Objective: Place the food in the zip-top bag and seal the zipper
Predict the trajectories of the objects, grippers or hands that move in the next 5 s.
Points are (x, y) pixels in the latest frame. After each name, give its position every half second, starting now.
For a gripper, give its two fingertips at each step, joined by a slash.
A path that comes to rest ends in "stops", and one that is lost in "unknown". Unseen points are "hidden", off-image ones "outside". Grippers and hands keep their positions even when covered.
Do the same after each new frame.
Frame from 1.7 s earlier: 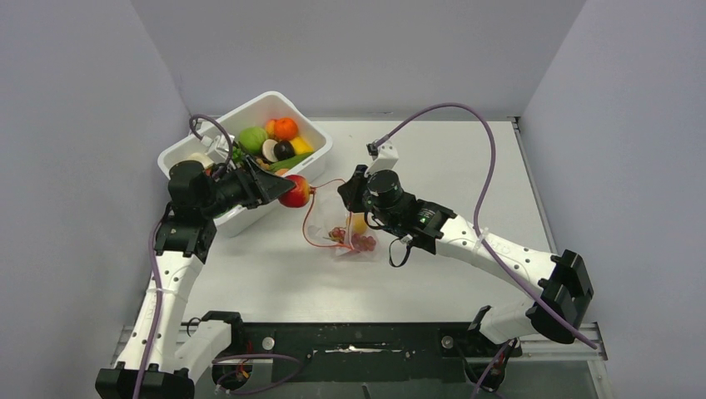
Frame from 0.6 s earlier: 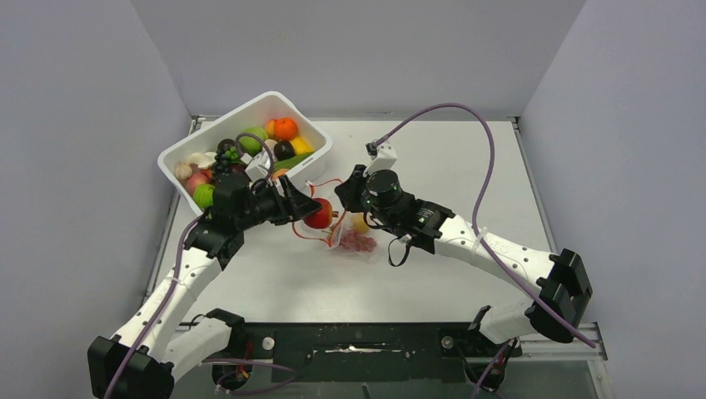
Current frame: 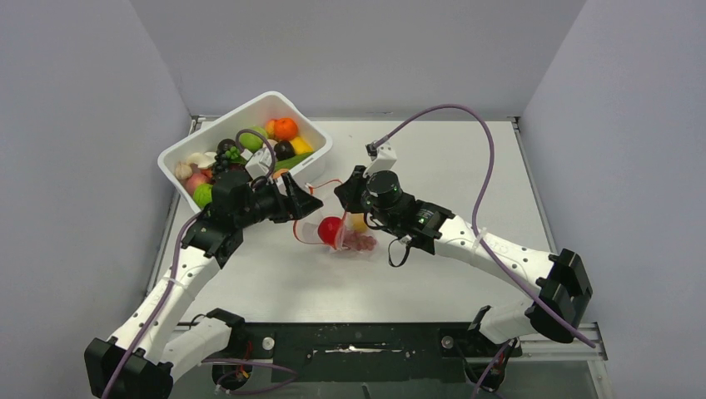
clear zip-top bag with red zipper: (336, 223) (342, 229) (346, 234) (353, 236) (359, 239) stops
red pomegranate: (332, 230) (337, 237) (340, 241) (346, 245) (353, 248) stops
small yellow-orange fruit: (359, 223) (359, 225) (356, 227) (363, 230) (370, 234) stops
pink grape bunch: (356, 241) (362, 245) (363, 248) (370, 251) (377, 255) stops
robot's left gripper: (304, 204)/(321, 202) (291, 192)/(313, 191) (251, 183)/(286, 180) (203, 177)/(230, 168) (197, 178)/(218, 169) (195, 186)/(215, 178) (201, 186)/(220, 178) (204, 180)/(223, 172) (193, 168)/(208, 163) (198, 185)/(215, 181) (197, 186)/(214, 183)
robot's right gripper: (336, 190)/(338, 190) (349, 194)/(351, 194) (353, 199)/(354, 199) (362, 207)/(364, 207) stops

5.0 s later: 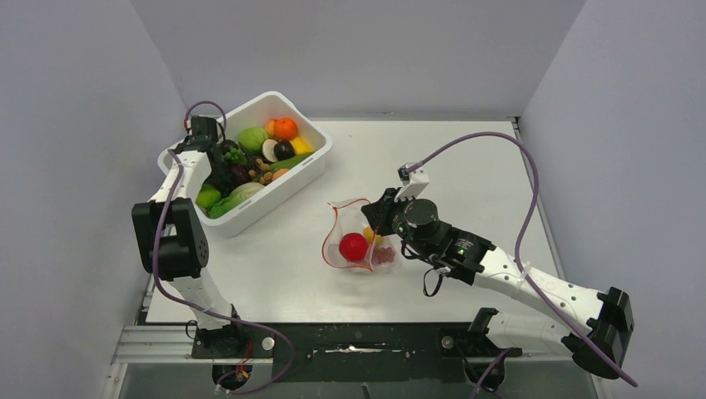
robot's left gripper: (197, 186)/(215, 182) (203, 186)/(220, 183) (211, 185)/(219, 183) (197, 187)/(216, 184) (200, 198)/(220, 195) (203, 196)/(219, 194) (199, 174)/(210, 172) (195, 181)/(216, 176) (196, 195)/(220, 191) stops

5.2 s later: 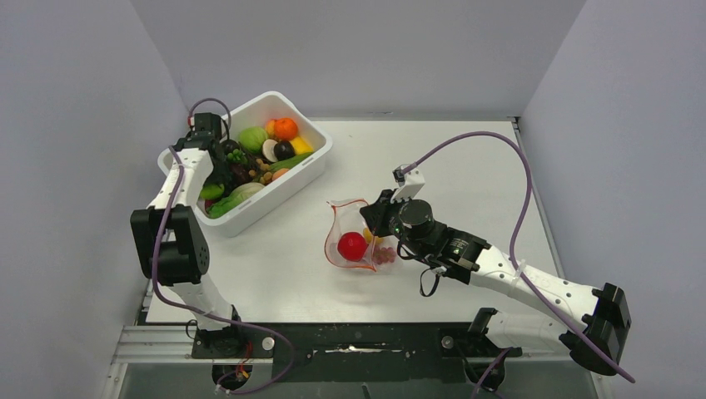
clear zip-top bag with red zipper: (360, 238) (360, 238) (359, 238) (356, 236) (356, 235) (355, 235) (354, 235) (352, 235) (351, 234) (351, 231) (349, 225)
red pomegranate: (352, 246) (352, 246) (352, 246) (350, 245) (349, 244) (348, 244) (347, 243) (347, 239) (347, 238) (348, 237) (355, 230)
bumpy green fruit: (211, 190) (218, 175) (234, 169) (266, 172) (291, 188) (316, 205) (336, 223) (336, 246) (334, 247) (334, 247) (345, 248)
small yellow-orange fruit: (373, 235) (373, 235) (373, 235) (373, 236) (372, 235) (370, 235) (370, 235) (371, 234) (370, 232) (368, 229) (358, 225)
pink grape bunch: (379, 255) (379, 255) (379, 255) (378, 255) (377, 254) (376, 254) (375, 254) (374, 254) (373, 252) (371, 249) (361, 245)
robot's left gripper: (200, 185)/(216, 183) (205, 172)/(220, 170) (222, 169)/(237, 165) (249, 172)/(262, 169) (278, 189)/(286, 188) (301, 204)/(305, 204) (325, 217)/(332, 217) (319, 213)/(333, 213) (310, 219)/(325, 219) (322, 233)/(324, 233) (329, 208)/(330, 208)

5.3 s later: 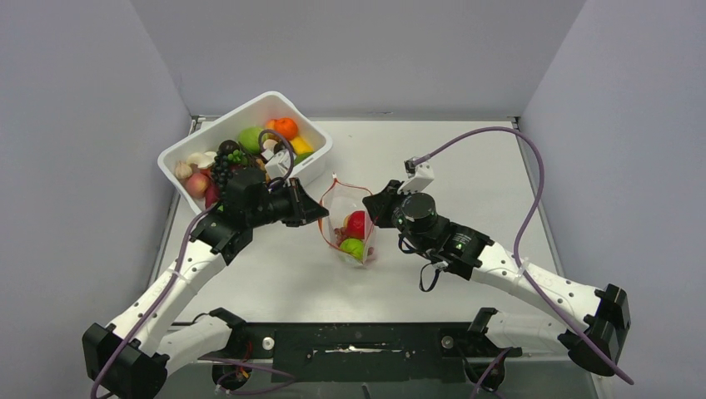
red pomegranate: (360, 225) (361, 227) (367, 228) (369, 229) (372, 234) stops
tan longan bunch on twigs: (261, 170) (261, 170) hidden (261, 170) (261, 170) (261, 171) (261, 172) (260, 169) (259, 162) (262, 154) (270, 156)
robot's left gripper: (327, 211)/(328, 211) (317, 205)/(330, 205) (276, 177)/(303, 176) (242, 163)/(260, 159) (248, 157)/(261, 154) (255, 164)/(266, 162) (260, 168)/(266, 166) (261, 167)/(265, 166) (255, 154)/(259, 153) (249, 146)/(254, 146) (262, 149)/(266, 148)

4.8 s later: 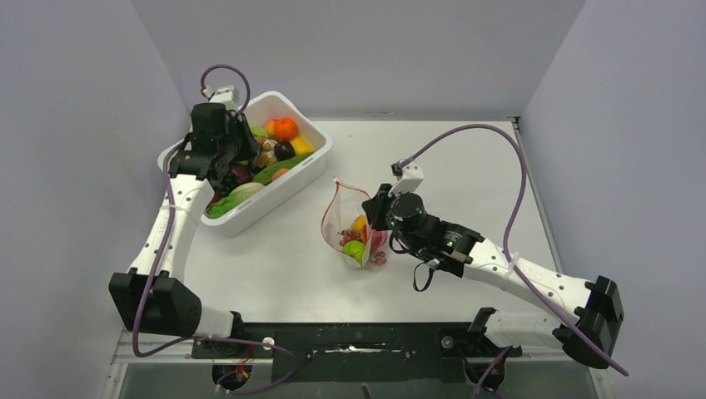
tan longan bunch on twigs: (263, 152) (285, 164) (306, 186) (318, 202) (324, 212) (329, 218) (330, 220) stops
robot's left gripper: (253, 145)/(257, 144) (279, 158)/(284, 158) (296, 180)/(300, 181) (307, 200)/(309, 201) (313, 211)/(315, 211) (317, 215)/(319, 215) (320, 217)/(321, 217) (320, 218)/(321, 219) (318, 221)/(319, 222) (322, 218)/(323, 218) (326, 208)/(328, 208)
robot's right gripper: (364, 204)/(366, 204) (358, 202)/(360, 202) (356, 199)/(358, 199) (352, 197)/(354, 197) (351, 193)/(353, 193) (351, 192)/(353, 192) (350, 192)/(352, 192) (351, 191)/(353, 191) (351, 191)/(353, 191) (350, 192)/(352, 192) (344, 197)/(346, 196)

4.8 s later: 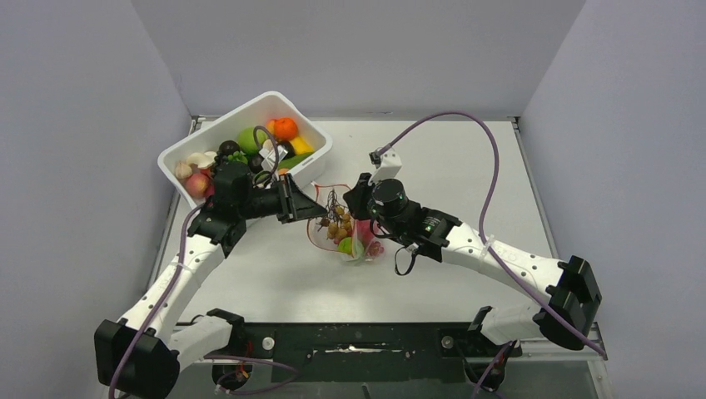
red pomegranate: (366, 231) (365, 231) (362, 231) (362, 231) (359, 229) (347, 227) (347, 232) (356, 236) (362, 238) (366, 237) (367, 237)
bumpy green fruit: (350, 248) (347, 249) (347, 250) (348, 249) (345, 248) (335, 246) (333, 249) (339, 250) (344, 251) (348, 254) (350, 255)
tan longan bunch on twigs: (335, 219) (333, 229) (334, 233) (335, 233) (334, 230) (331, 226) (329, 228) (335, 229) (340, 231) stops
small yellow-orange fruit: (349, 223) (345, 227) (344, 229) (345, 229) (345, 222) (335, 213) (336, 218) (347, 222) (352, 224) stops
pink grape bunch: (363, 245) (362, 247) (363, 247) (364, 246) (360, 244) (344, 243) (343, 247) (348, 252) (354, 254) stops
robot's left gripper: (325, 211)/(327, 210) (324, 213)/(326, 213) (309, 206)/(322, 205) (291, 208)/(308, 208) (306, 218)/(308, 218) (317, 200)/(318, 199) (319, 203)/(320, 203) (305, 199)/(320, 196) (262, 175)/(284, 171) (223, 176)/(239, 169) (212, 180)/(229, 171)
robot's right gripper: (345, 196)/(347, 196) (342, 197)/(344, 197) (342, 197)/(344, 197) (343, 195)/(345, 195) (345, 194)/(346, 194) (352, 195)/(354, 195) (357, 200)/(359, 200) (361, 203)/(363, 203) stops

